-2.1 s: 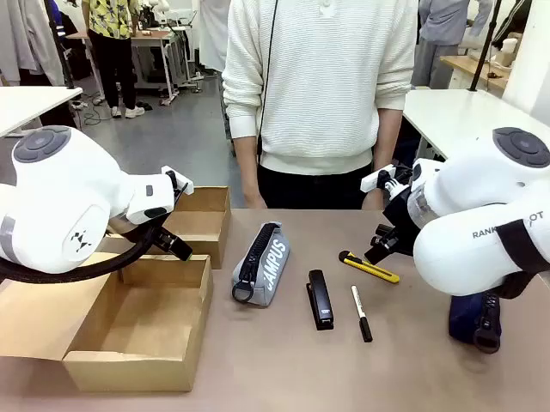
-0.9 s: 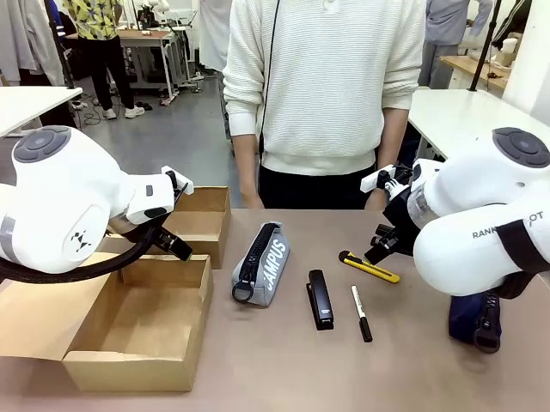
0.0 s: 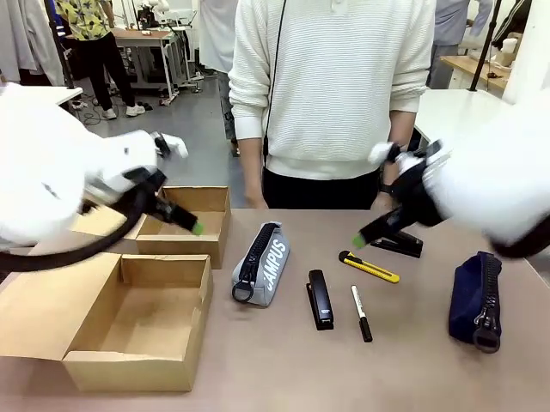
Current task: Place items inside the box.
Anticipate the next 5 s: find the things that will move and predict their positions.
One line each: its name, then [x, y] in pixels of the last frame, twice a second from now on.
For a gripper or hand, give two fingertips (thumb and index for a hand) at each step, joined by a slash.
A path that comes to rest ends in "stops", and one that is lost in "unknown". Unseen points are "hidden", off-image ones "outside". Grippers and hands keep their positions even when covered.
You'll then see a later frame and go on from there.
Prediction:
yellow utility knife: [369, 267] [369, 267] [369, 267] [369, 267] [366, 259] [362, 247] [350, 227] [310, 178] [203, 205] [174, 226] [174, 228]
hand on the left: [266, 211]/[260, 223] [268, 211]/[261, 223] [268, 211]/[261, 223] [267, 211]/[261, 223] [269, 210]/[263, 222] [273, 208]/[266, 219] [280, 202]/[273, 213] [298, 179]/[295, 192] [205, 198]/[199, 205] [219, 180]/[211, 189] outside
hand on the right: [371, 213]/[377, 224] [375, 212]/[379, 224] [368, 207]/[371, 217] [360, 203]/[364, 210] [357, 209]/[360, 217] [357, 222]/[360, 231] [349, 223]/[351, 233] [312, 175]/[311, 186] [336, 198]/[341, 205] [355, 211]/[362, 221] outside
robot's left gripper: [198, 231]/[169, 218] [63, 177]/[64, 191] outside outside stops
robot's right gripper: [385, 230]/[357, 241] outside outside outside outside outside outside outside [501, 201]/[481, 169] [492, 223]/[466, 197] [317, 267]/[273, 257]

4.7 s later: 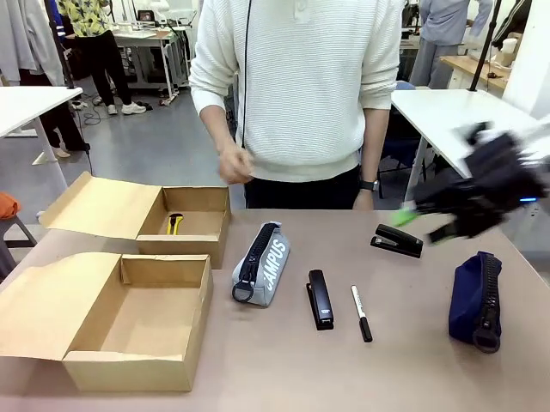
black stapler: [397, 241] hidden hidden [397, 241] [397, 241] [395, 238] [382, 215] [333, 192] hidden [192, 209] [194, 221]
gray CAMPUS pencil case: [261, 264] [261, 264] [261, 264] [261, 264] [261, 264] [261, 264] [261, 264] [260, 267] [261, 312] [315, 378] [300, 361]
hand on the left: [250, 169]/[247, 179] outside outside outside outside outside outside outside outside [202, 211]/[181, 216] [203, 215]/[176, 220]
hand on the right: [354, 212]/[360, 223] outside outside outside [350, 211]/[357, 222] [388, 224]/[395, 243] [375, 212]/[395, 219] [328, 197]/[343, 192] [342, 181]/[346, 186] outside outside
robot's right gripper: [419, 243]/[385, 224] [294, 282]/[248, 278] [300, 276]/[254, 271] [291, 251]/[245, 247] [264, 260]/[225, 253] [262, 263]/[242, 259] [263, 268]/[247, 265] [256, 268]/[252, 268] [265, 312]/[259, 312] [313, 358]/[306, 358] [300, 346]/[293, 346]

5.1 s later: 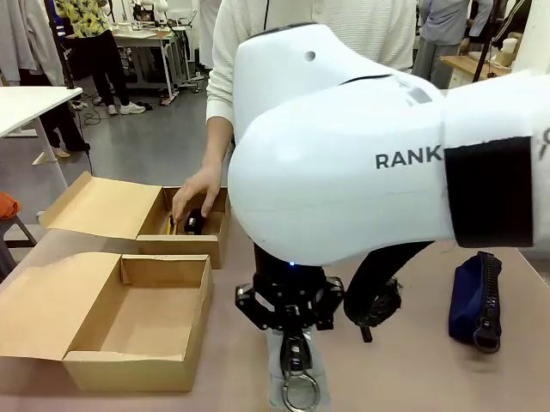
gray CAMPUS pencil case: [297, 357] [158, 318] [104, 323] [114, 323] [117, 318] [115, 308] [125, 308] [141, 314] stops
navy blue pencil case: [476, 300] [476, 300] [476, 300] [476, 300] [476, 300] [476, 300] [476, 300] [476, 301] [465, 295] [413, 259] [349, 203]
hand on the right: outside [351, 212]/[357, 222] outside outside outside [346, 211]/[353, 221] [361, 205]/[366, 216] [424, 241]/[436, 256] [461, 286]/[491, 294] [411, 248]/[432, 250] [353, 190]/[365, 198]
robot's right gripper: [288, 340]/[281, 341] [160, 303]/[154, 302] [108, 313]/[101, 312] [120, 313]/[114, 312] [120, 308]/[114, 307] [113, 301]/[107, 299] [118, 296]/[113, 294] [140, 318]/[135, 316] [158, 324]/[124, 314] [157, 322]/[119, 309] [158, 318]/[102, 303]

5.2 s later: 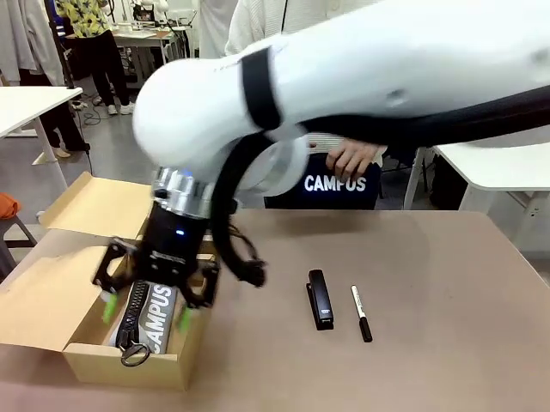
navy blue pencil case: [323, 181] [315, 178] [199, 184] [205, 210] [210, 217] stops
hand on the left: outside outside [203, 161]/[182, 159] [212, 192]/[189, 191] [219, 186]/[202, 202] [203, 173]/[195, 192] [236, 188]/[230, 198] outside outside outside [251, 209]/[244, 220]
hand on the right: [329, 167]/[338, 178] [353, 164]/[363, 174] [365, 206]/[372, 212] [368, 212]/[374, 222] [372, 213]/[378, 223] [365, 212]/[371, 223] [354, 211]/[360, 223] [349, 212]/[355, 223] [349, 212]/[355, 224] [347, 222]/[353, 235] [344, 247]/[348, 265]
robot's right gripper: [180, 335]/[114, 324] [203, 354]/[133, 346] [252, 318]/[190, 293] [420, 228]/[410, 160] outside outside outside outside outside [427, 277]/[399, 236] [408, 279]/[368, 251]

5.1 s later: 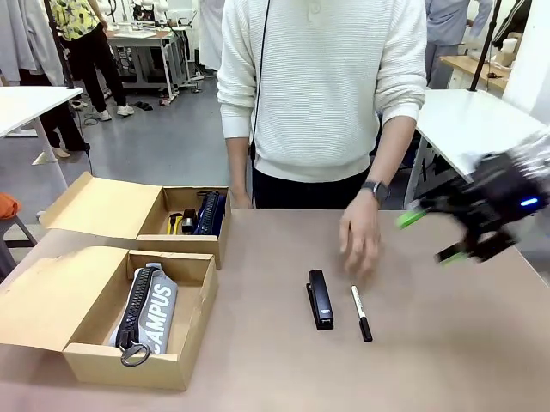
white marker with black cap: [362, 313] [361, 299] [355, 255] [330, 189] [303, 173] hidden hidden [181, 222] stops
black stapler: [320, 300] [320, 300] [320, 300] [320, 300] [320, 300] [320, 300] [320, 300] [320, 300] [321, 300] [322, 300] [310, 317]
hand on the left: [251, 209]/[244, 220] [252, 208]/[245, 220] [261, 205]/[254, 215] [285, 190]/[289, 197] [263, 174]/[272, 183] [189, 199]/[180, 205] [187, 213]/[178, 218] [212, 186]/[205, 198] outside outside outside
hand on the right: [343, 251]/[347, 271] [350, 274]/[354, 291] [351, 251]/[353, 263] [331, 184]/[331, 191] [323, 178]/[326, 185] [345, 197]/[352, 205] outside outside outside outside outside
robot's right gripper: [430, 265]/[393, 231] outside outside [508, 263]/[471, 217] [377, 322]/[327, 300] [347, 320]/[301, 307] [337, 319]/[295, 308] [329, 308]/[308, 303] [320, 310]/[316, 309] [327, 310]/[312, 307] [306, 319]/[290, 313]

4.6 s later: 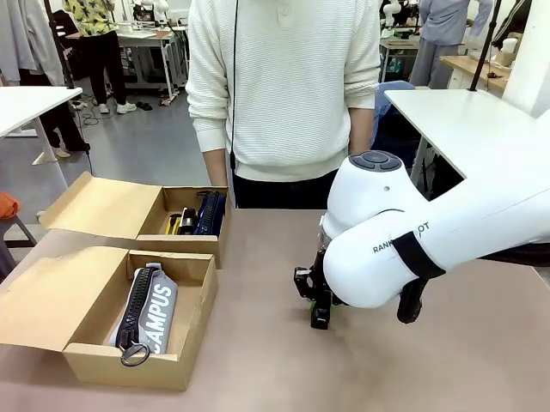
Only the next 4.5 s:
black stapler: [321, 300] [308, 321] [266, 315] [225, 308] [184, 302] [303, 310] [310, 313] [317, 315] [324, 318] [313, 312]
cardboard box with hinged lid: [148, 219] [148, 219] [148, 219] [148, 220] [148, 221] [176, 204] [179, 210] [181, 217] [183, 223] [184, 223]
hand on the left: outside outside outside outside [133, 161]/[136, 180] [158, 112]/[155, 137] [180, 134]/[173, 154] [202, 157]/[192, 172] [223, 180]/[211, 189] [247, 200]/[237, 208]
hand on the right: outside outside outside outside [103, 199]/[92, 233] [140, 144]/[110, 187] [162, 171]/[144, 203] [185, 198]/[178, 219] [207, 225]/[212, 235] [274, 205]/[281, 211]
robot's right gripper: [326, 310]/[312, 307] [311, 330]/[293, 323] [328, 344]/[308, 337] [254, 322]/[234, 318] [190, 307]/[170, 305] [285, 309]/[267, 300] [294, 313]/[276, 303] [294, 313]/[276, 303] [325, 331]/[307, 321] [309, 317]/[291, 307]

